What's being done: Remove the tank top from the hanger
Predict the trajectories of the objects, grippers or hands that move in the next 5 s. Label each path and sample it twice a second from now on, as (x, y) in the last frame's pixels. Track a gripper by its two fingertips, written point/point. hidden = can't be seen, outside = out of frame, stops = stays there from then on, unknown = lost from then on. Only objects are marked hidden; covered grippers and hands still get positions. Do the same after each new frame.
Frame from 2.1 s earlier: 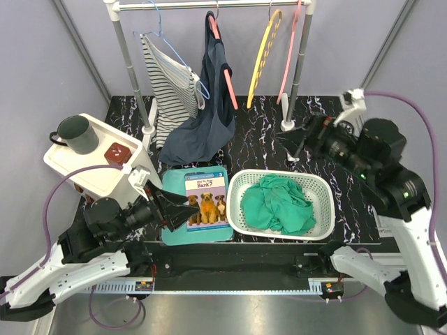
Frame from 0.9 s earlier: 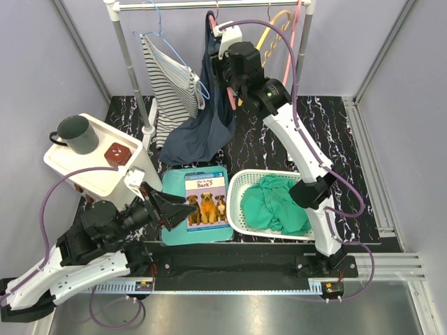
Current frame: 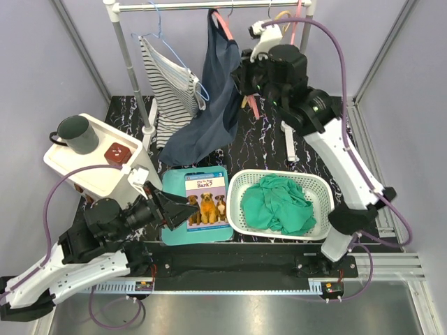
navy tank top: (210, 110) (219, 137) (226, 155) (231, 162) (229, 158) (228, 152) (230, 154) (229, 162) (227, 169) (220, 175) (212, 186)
pink hanger with metal hook: (236, 61) (248, 122) (251, 146) (252, 153) (244, 136) (242, 121) (243, 121) (237, 121) (236, 131) (230, 160) (225, 184)
black-and-white striped tank top: (173, 94) (180, 99) (180, 101) (180, 99) (179, 98) (178, 98) (178, 98) (178, 98) (179, 99) (182, 101) (184, 103)
robot's left gripper: (188, 199)/(199, 207) (204, 166)/(215, 175) (237, 151)/(247, 153) (249, 141)/(260, 140) (269, 136)/(269, 136) (274, 140)/(274, 140) (273, 142)/(274, 142) (264, 127)/(265, 128) (265, 119)/(265, 119) (248, 158)/(248, 158) (243, 198)/(242, 199)
robot's right gripper: (233, 73)/(236, 73) (255, 139)/(257, 138) (261, 170)/(263, 169) (266, 178)/(267, 176) (265, 187)/(270, 179) (274, 193)/(282, 177) (274, 189)/(274, 189) (279, 208)/(279, 208) (271, 208)/(271, 208) (282, 194)/(293, 191) (241, 177)/(251, 161)

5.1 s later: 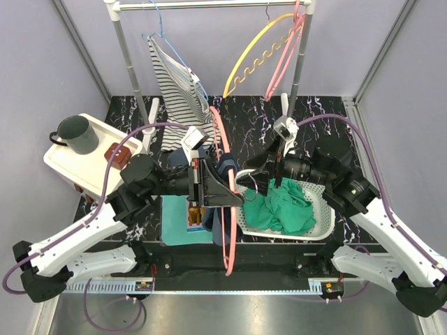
navy tank top: (211, 188) (212, 188) (215, 182) (213, 167) (215, 153) (228, 145) (287, 140) (312, 144) (331, 173) (291, 193) (281, 206)
pink hanger with metal hook: (226, 190) (231, 191) (232, 189) (229, 193) (209, 187) (155, 164) (147, 157) (149, 157) (153, 157) (160, 158) (160, 159)
robot's left gripper: (243, 200)/(243, 200) (248, 200)/(248, 201) (250, 200)/(250, 200) (244, 214)/(244, 214) (232, 223)/(232, 224) (182, 174)/(183, 175) (188, 173)/(188, 174) (188, 173)/(188, 173) (192, 172)/(193, 172) (198, 173)/(199, 173) (197, 174)/(198, 175)
robot's right gripper: (238, 180)/(246, 162) (237, 190)/(237, 170) (235, 145)/(235, 145) (225, 106)/(225, 106) (218, 108)/(218, 108) (250, 95)/(250, 95) (326, 28)/(326, 28) (382, 27)/(382, 27) (413, 70)/(413, 70) (285, 114)/(285, 114) (274, 192)/(274, 192)

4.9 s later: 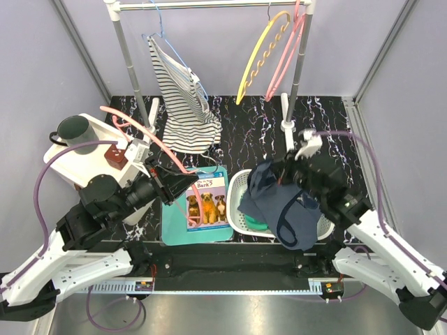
pink hanger with metal hook: (159, 158) (163, 162) (187, 169) (187, 165) (191, 167) (211, 162) (254, 161) (260, 150) (248, 120) (236, 84) (230, 52)
robot's left gripper: (197, 174)/(197, 174) (199, 175)/(200, 175) (211, 162)/(211, 162) (199, 147)/(200, 147) (205, 147)/(206, 146) (202, 153)/(207, 144) (173, 159)/(179, 162) (158, 161)/(167, 164) (151, 164)/(159, 167) (148, 166)/(156, 169) (145, 169)/(152, 173)
robot's right gripper: (269, 164)/(269, 164) (278, 199)/(282, 202) (272, 184)/(291, 189) (253, 207)/(262, 197) (235, 211)/(238, 206) (245, 205)/(246, 205) (287, 205)/(287, 205) (285, 184)/(286, 184) (270, 168)/(270, 168) (253, 130)/(253, 130) (238, 96)/(239, 96)

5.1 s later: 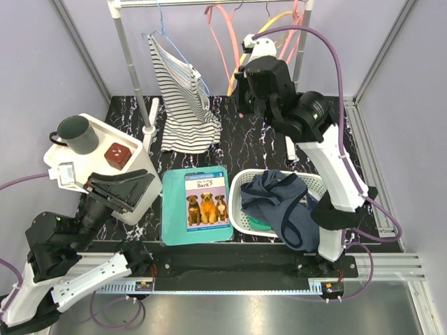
pink hanger with metal hook: (229, 49) (235, 52) (237, 52) (230, 51) (231, 47) (238, 55) stops
black-and-white striped tank top: (184, 103) (184, 103) (184, 103) (184, 103) (184, 103) (184, 103) (184, 103) (184, 103) (179, 103) (175, 102) (180, 123)
light blue wire hanger: (175, 55) (176, 56) (176, 54) (176, 56) (176, 56) (176, 57) (176, 57) (176, 57) (173, 59) (166, 65) (170, 90)
robot's left gripper: (146, 170)/(152, 173) (153, 170)/(161, 173) (169, 168)/(182, 169) (172, 169)/(186, 170) (170, 169)/(183, 170) (186, 136)/(205, 136) (173, 83)/(191, 75) (182, 63)/(195, 55) (185, 56)/(185, 56) (175, 49)/(175, 49) (187, 92)/(187, 92)
robot's right gripper: (238, 94)/(238, 94) (240, 91)/(240, 91) (239, 88)/(239, 88) (236, 88)/(236, 88) (236, 81)/(236, 81) (236, 91)/(247, 93) (260, 129)/(282, 129) (262, 180)/(280, 177) (267, 183)/(284, 177) (264, 182)/(282, 176) (230, 174)/(240, 158)

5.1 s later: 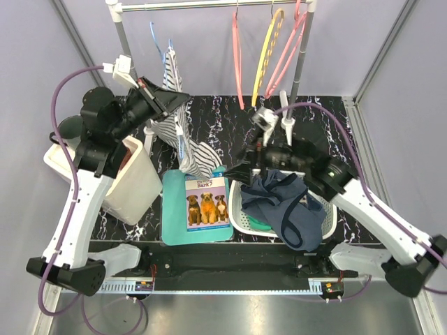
black-and-white striped tank top: (182, 127) (182, 127) (181, 126) (178, 125) (175, 123) (175, 121) (188, 127) (191, 128) (208, 135) (258, 160) (291, 190)
light blue wire hanger: (171, 94) (173, 105) (172, 110) (166, 104) (162, 98) (160, 103) (161, 135) (160, 153) (150, 151) (137, 143) (136, 143)
robot's left gripper: (187, 94)/(187, 94) (188, 110)/(188, 110) (189, 112)/(189, 112) (179, 104)/(179, 104) (177, 92)/(177, 92) (174, 94)/(174, 94) (176, 134)/(176, 134) (167, 172)/(167, 172) (151, 175)/(151, 175) (156, 159)/(156, 159) (157, 159)/(157, 159)
robot's right gripper: (225, 173)/(235, 157) (195, 167)/(200, 151) (184, 160)/(185, 159) (189, 168)/(189, 168) (196, 183)/(196, 183) (199, 171)/(199, 171) (193, 125)/(193, 125) (188, 81)/(188, 81) (194, 78)/(194, 78) (286, 64)/(286, 64) (264, 80)/(264, 80)

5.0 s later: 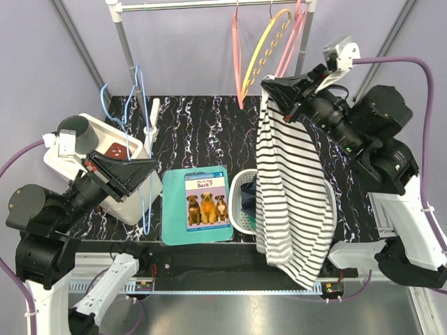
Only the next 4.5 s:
black-and-white striped tank top: (291, 192) (285, 169) (279, 155) (275, 183) (273, 201) (271, 206) stops
light blue wire hanger: (136, 143) (137, 143) (137, 143) (142, 145) (149, 146) (154, 146) (170, 136) (180, 138) (177, 137) (165, 136)
robot's left gripper: (156, 159)/(156, 159) (158, 159)/(158, 159) (158, 159)/(158, 159) (160, 160)/(160, 160) (165, 158)/(165, 158) (171, 155)/(171, 155) (186, 137)/(186, 137) (193, 134)/(193, 134) stops
robot's right gripper: (265, 79)/(265, 79) (285, 59)/(285, 59) (286, 44)/(286, 44) (290, 109)/(290, 109) (290, 170)/(290, 170) (266, 213)/(273, 214) (266, 192)/(286, 190) (211, 183)/(228, 170) (190, 187)/(197, 181) (190, 184)/(190, 184)

